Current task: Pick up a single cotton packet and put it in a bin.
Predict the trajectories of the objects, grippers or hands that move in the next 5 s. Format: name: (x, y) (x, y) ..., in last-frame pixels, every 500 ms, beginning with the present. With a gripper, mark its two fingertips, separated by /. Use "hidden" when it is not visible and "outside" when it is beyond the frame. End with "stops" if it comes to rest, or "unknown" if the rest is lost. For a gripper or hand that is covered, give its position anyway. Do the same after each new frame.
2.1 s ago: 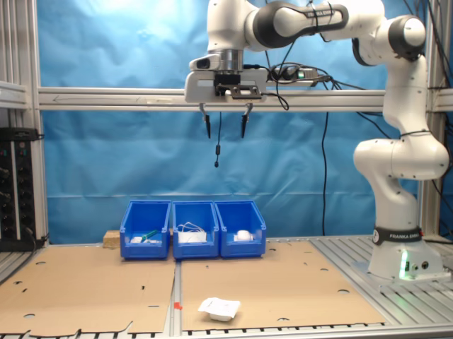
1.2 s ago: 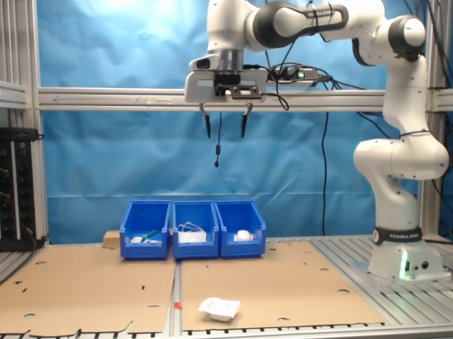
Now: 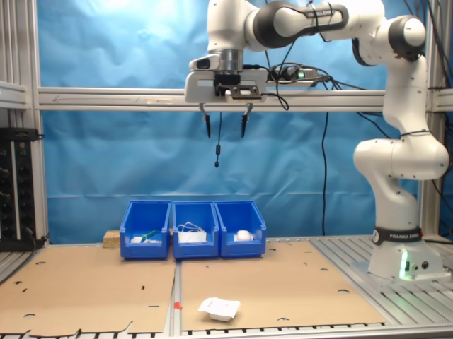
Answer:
gripper: (210, 138)/(241, 138) (210, 138)/(241, 138) (210, 138)/(241, 138) (210, 138)/(241, 138) (210, 138)/(241, 138) (210, 138)/(242, 138) (215, 139)/(247, 138) (222, 140)/(254, 139) (229, 141)/(261, 140) (229, 151)/(261, 149) (217, 157)/(250, 154)

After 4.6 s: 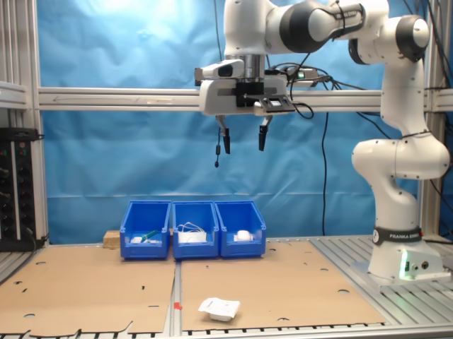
gripper: (228, 153)/(260, 150) (216, 158)/(249, 155) (210, 170)/(244, 166) (207, 183)/(242, 179) (206, 193)/(241, 190) (204, 202)/(239, 199) (206, 213)/(241, 208) (208, 233)/(242, 225) (207, 241)/(241, 232) (199, 255)/(233, 248) (205, 272)/(237, 264)

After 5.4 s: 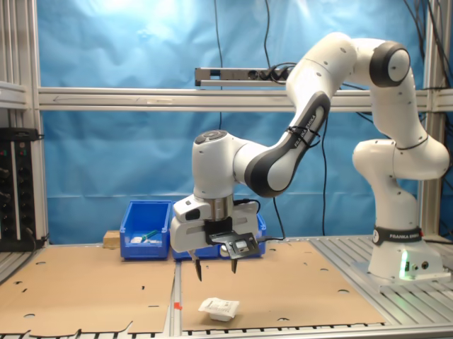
gripper: (201, 278)/(233, 271) (196, 291)/(228, 284) (202, 304)/(234, 297) (205, 308)/(235, 298) (207, 307)/(236, 295) (221, 310)/(246, 296) (223, 309)/(246, 293) (220, 306)/(243, 290) (216, 303)/(239, 287) (203, 296)/(226, 282) (204, 301)/(227, 287)

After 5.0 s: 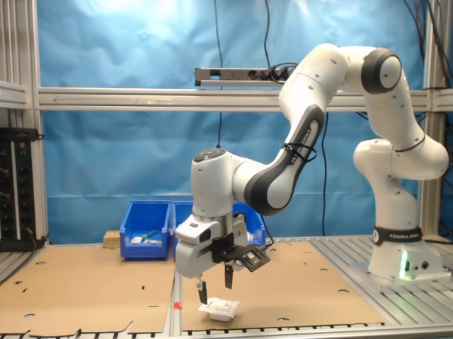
gripper: (204, 301)/(227, 287) (210, 313)/(233, 297) (210, 315)/(233, 299) (209, 314)/(232, 298) (207, 314)/(230, 298) (210, 318)/(233, 302) stops

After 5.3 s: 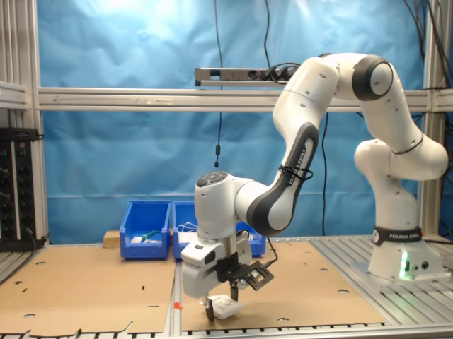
white cotton packet: (223, 307) (223, 307) (223, 307) (223, 304) (224, 302) (224, 298) (225, 281) (222, 233) (220, 184) (217, 162) (225, 157)
gripper: (212, 319)/(234, 303) (212, 319)/(234, 303) (212, 319)/(234, 303) (212, 319)/(234, 303) (221, 312)/(225, 309) (222, 311)/(224, 309) (224, 292)/(227, 290) (222, 243)/(225, 242) (219, 190)/(222, 190) (215, 170)/(219, 170) (224, 164)/(227, 163)

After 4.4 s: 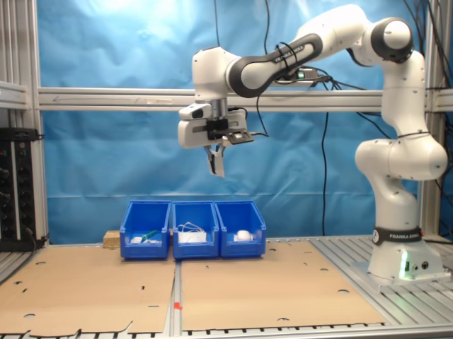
white cotton packet: (216, 163) (223, 158) (233, 163) (235, 168) (233, 169) (232, 169) (231, 169) (231, 173) (233, 202) (237, 239) (237, 239)
gripper: (215, 173)/(219, 172) (222, 164)/(225, 163) (234, 171)/(237, 171) (235, 176)/(238, 175) (233, 177)/(236, 177) (230, 177)/(233, 176) (230, 176)/(233, 176) (230, 176)/(232, 175) (228, 177)/(234, 175) (221, 178)/(241, 173) (221, 178)/(241, 173)

